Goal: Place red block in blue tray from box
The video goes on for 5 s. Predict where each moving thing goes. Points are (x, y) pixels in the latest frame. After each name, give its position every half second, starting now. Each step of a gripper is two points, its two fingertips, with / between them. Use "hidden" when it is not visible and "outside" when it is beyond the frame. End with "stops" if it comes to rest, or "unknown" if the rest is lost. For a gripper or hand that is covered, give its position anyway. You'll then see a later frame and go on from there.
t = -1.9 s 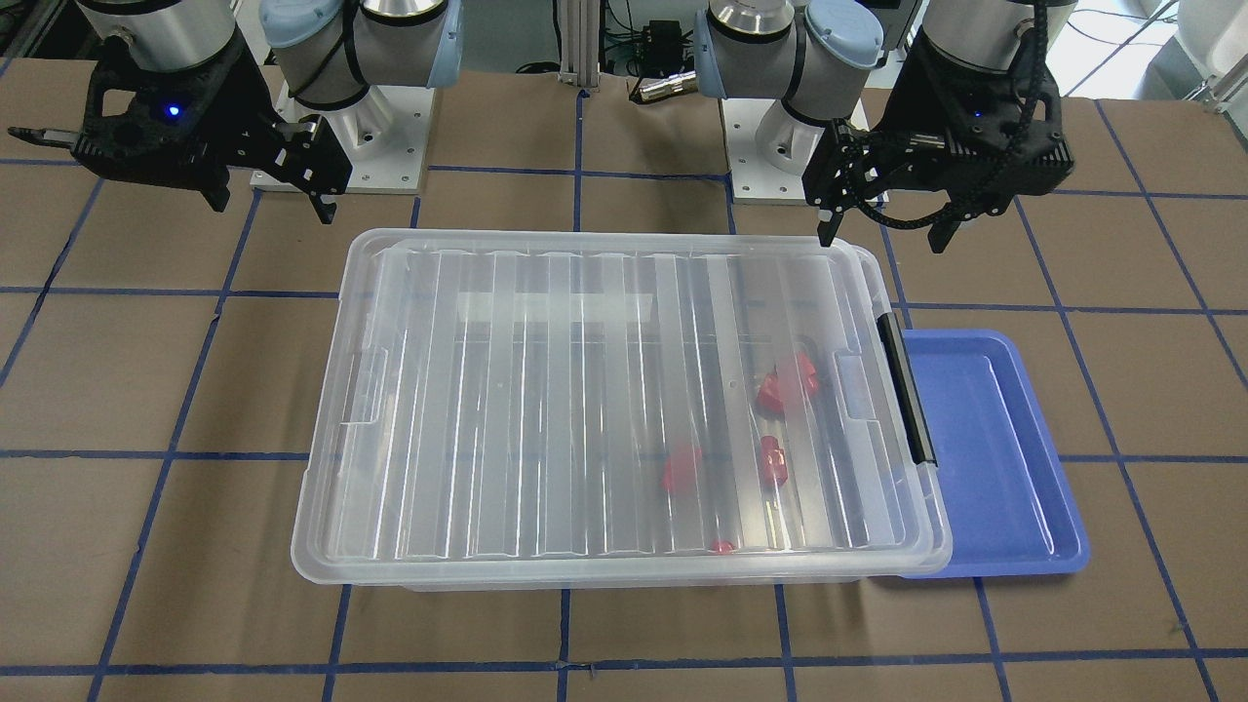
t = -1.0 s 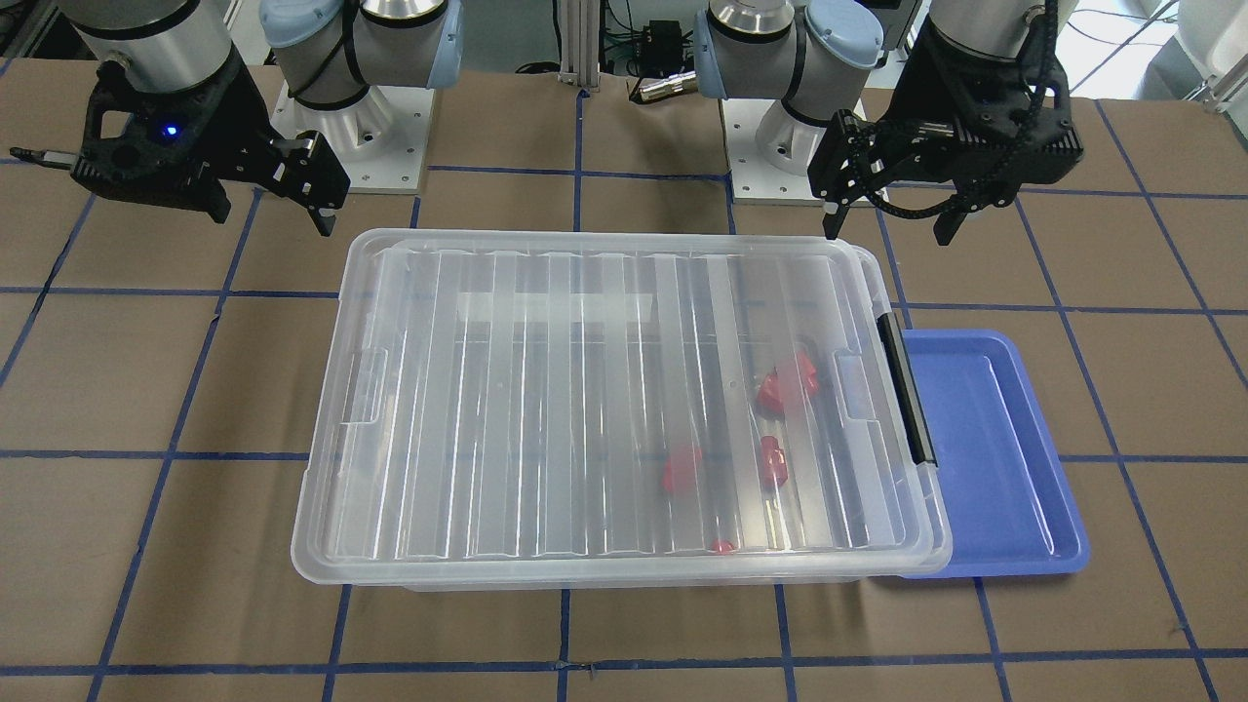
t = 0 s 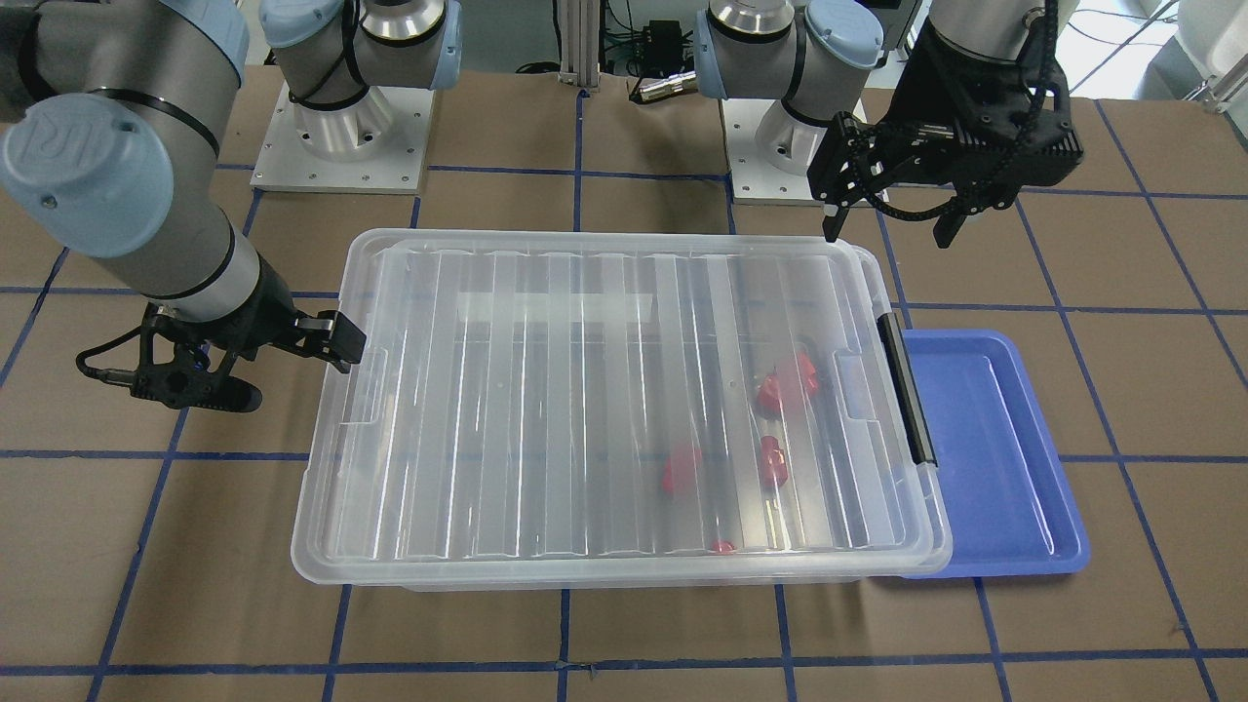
clear plastic box lid: (614, 402) (614, 402) (606, 402) (580, 402) (545, 402) (500, 400) (453, 398) (430, 396) (411, 395) stops
robot's left gripper: (933, 242)/(832, 237) (933, 243)/(831, 238) (932, 243)/(831, 238) (932, 244)/(830, 239) (930, 246)/(830, 240) (932, 248)/(831, 243) (931, 247)/(830, 242) (928, 249)/(828, 244) (925, 250)/(825, 244) (925, 247)/(825, 242) (892, 301)/(799, 295)
robot's right gripper: (343, 361)/(257, 350) (346, 370)/(262, 359) (344, 377)/(260, 366) (313, 393)/(228, 379) (273, 398)/(187, 386) (219, 397)/(130, 389) (169, 395)/(77, 392) (135, 392)/(40, 393) (119, 390)/(21, 393) (112, 388)/(13, 389) (89, 343)/outside

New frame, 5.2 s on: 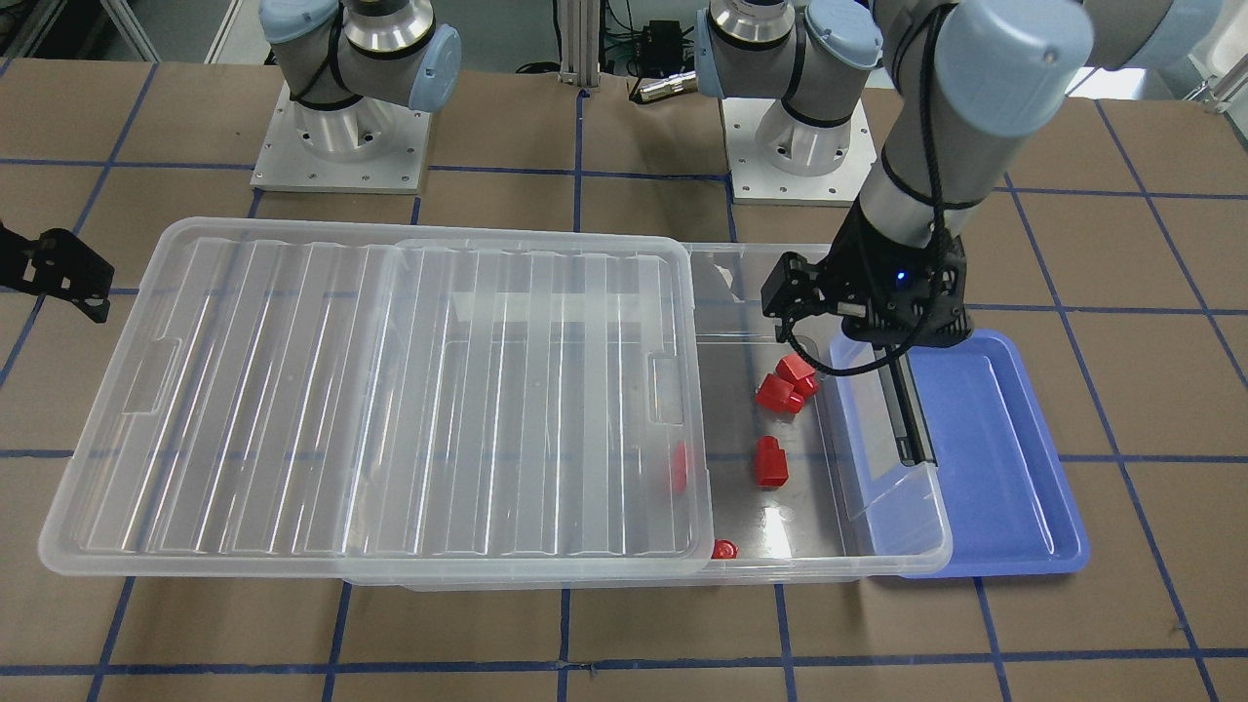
red block: (770, 462) (770, 462) (770, 462) (770, 462) (770, 462) (773, 465) (787, 464) (859, 434) (932, 404) (1005, 378) (1005, 406)
robot's left gripper: (873, 336)/(785, 330) (836, 401)/(759, 394) (821, 420)/(748, 414) (803, 437)/(736, 435) (799, 458)/(733, 452) (787, 474)/(745, 469) (785, 476)/(759, 473) (803, 451)/(775, 447) (859, 392)/(828, 389) (1009, 381)/(980, 375) (1012, 430)/(986, 422)
robot's right gripper: (93, 319)/outside (115, 300)/(4, 303) (109, 295)/outside (111, 288)/(1, 289) (118, 290)/(10, 287) (121, 292)/(14, 289) (122, 294)/(15, 290) (123, 295)/(16, 292) (124, 296)/(17, 292) (120, 296)/(13, 292) (83, 314)/outside

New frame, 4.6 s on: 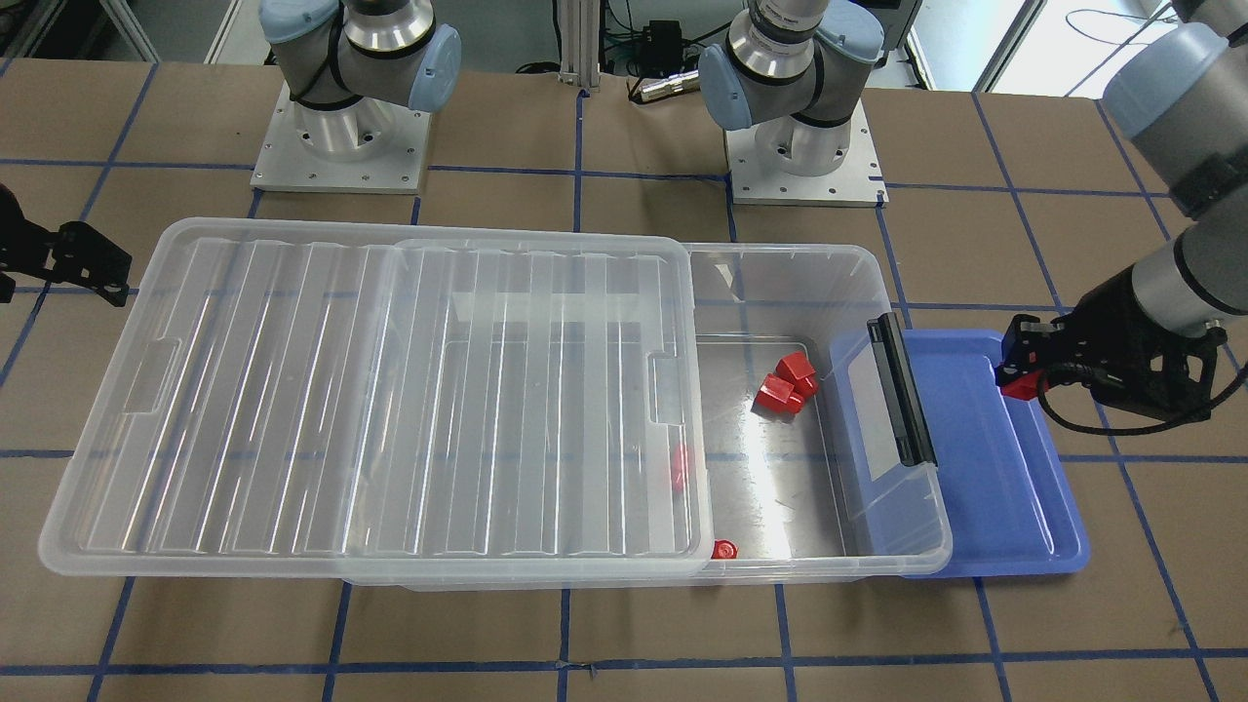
clear plastic box lid: (404, 394) (404, 394) (404, 394) (404, 394) (404, 394) (426, 395) (466, 398) (507, 400) (553, 402) (589, 402) (596, 402)
red block: (1020, 380) (1001, 412) (983, 443) (977, 445) stops
robot's left gripper: (1024, 387)/(995, 380) (1003, 434)/(978, 426) (989, 449)/(964, 442) (1015, 446)/(966, 435) (1028, 415)/(965, 402) (953, 343)/(862, 332) (947, 265)/(846, 259) (934, 262)/(836, 254) (928, 270)/(832, 262) stops
robot's right gripper: (117, 296)/(10, 292) (77, 323)/outside (69, 369)/outside (89, 369)/outside (94, 368)/outside (106, 371)/(10, 366) (150, 381)/(57, 378) (211, 388)/(120, 383) (270, 390)/(181, 381) (294, 389)/(206, 381) (300, 389)/(212, 381)

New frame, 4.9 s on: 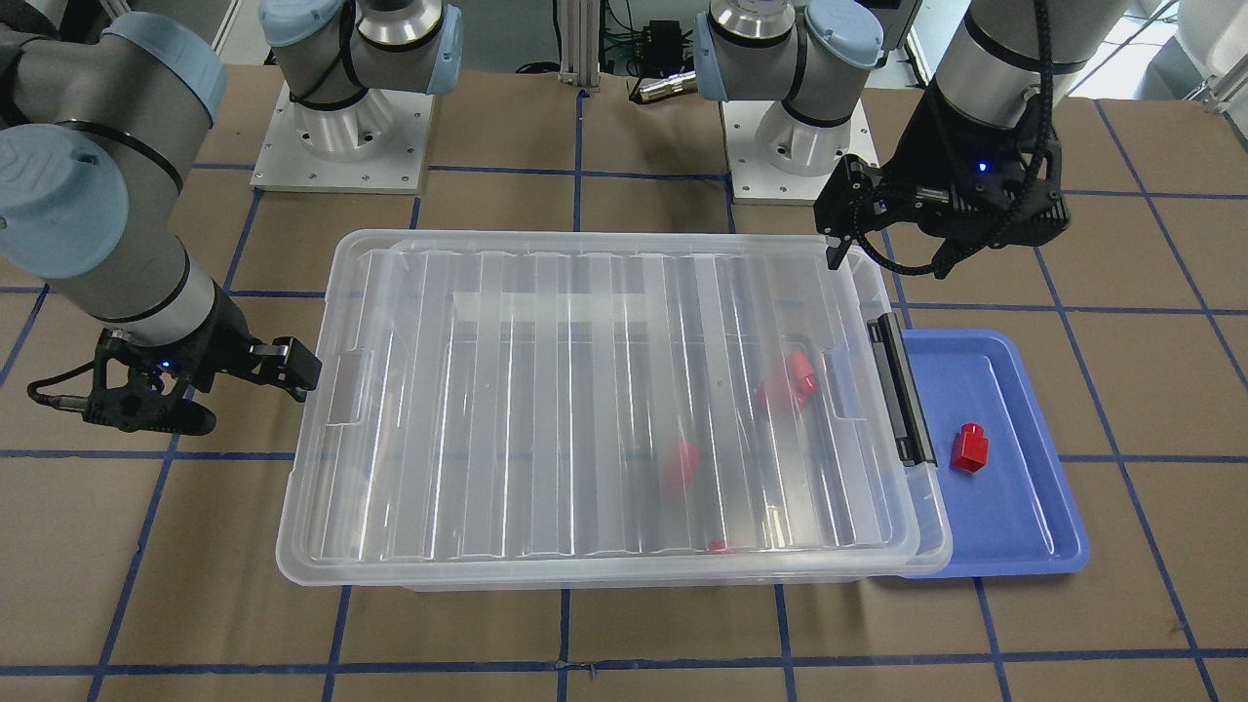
robot's right gripper: (299, 389)/(211, 381) (301, 389)/(213, 380) (309, 389)/(221, 381) (308, 389)/(221, 381) (311, 389)/(224, 381) (309, 389)/(221, 380) (290, 327)/(196, 316) (321, 265)/(226, 251) (349, 254)/(254, 241) (337, 255)/(241, 241) (332, 245)/(236, 229)

